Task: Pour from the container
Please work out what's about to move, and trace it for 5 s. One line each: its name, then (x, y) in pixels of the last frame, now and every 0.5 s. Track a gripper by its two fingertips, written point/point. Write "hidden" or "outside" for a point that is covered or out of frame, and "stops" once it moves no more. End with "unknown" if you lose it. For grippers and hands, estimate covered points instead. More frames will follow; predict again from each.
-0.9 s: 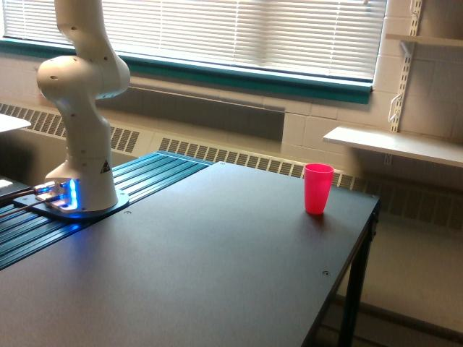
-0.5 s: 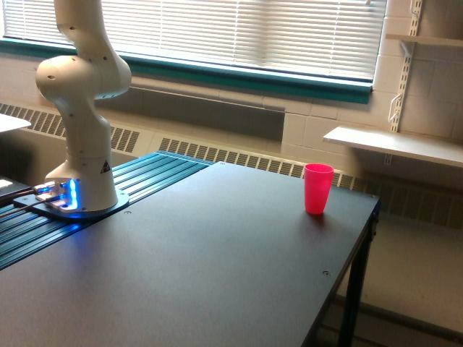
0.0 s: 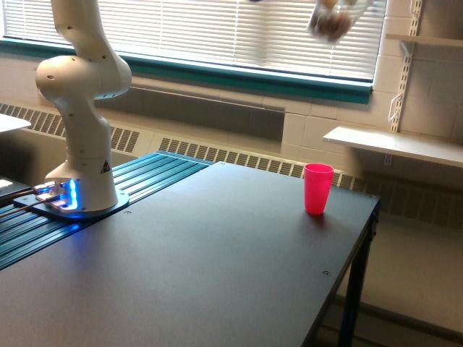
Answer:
clear plastic cup: (341, 10) (328, 53) (318, 72) (308, 91) (299, 111) (300, 117) (297, 133) (298, 137) (294, 142) (287, 146) (293, 138)
small wrapped candies: (331, 25) (313, 71) (303, 87) (294, 102) (286, 119) (287, 125) (284, 136) (286, 139) (283, 143) (276, 145) (282, 137)
gripper: (343, 7)/(346, 7) (325, 59)/(327, 58) (317, 78)/(319, 77) (305, 96)/(307, 95) (297, 116)/(299, 115) (298, 122)/(299, 121) (294, 137)/(296, 136) (294, 145)/(296, 144) (293, 142)/(295, 141) (284, 148)/(286, 148) (295, 136)/(297, 136)

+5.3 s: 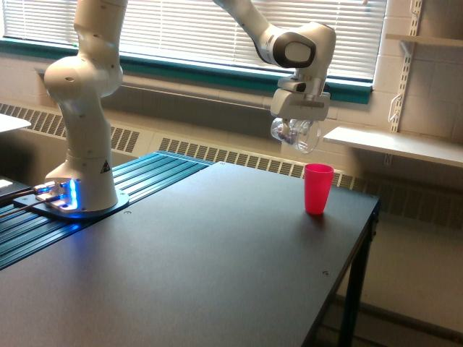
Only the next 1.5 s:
small wrapped candies: (285, 132) (294, 140) (303, 148) (310, 154)

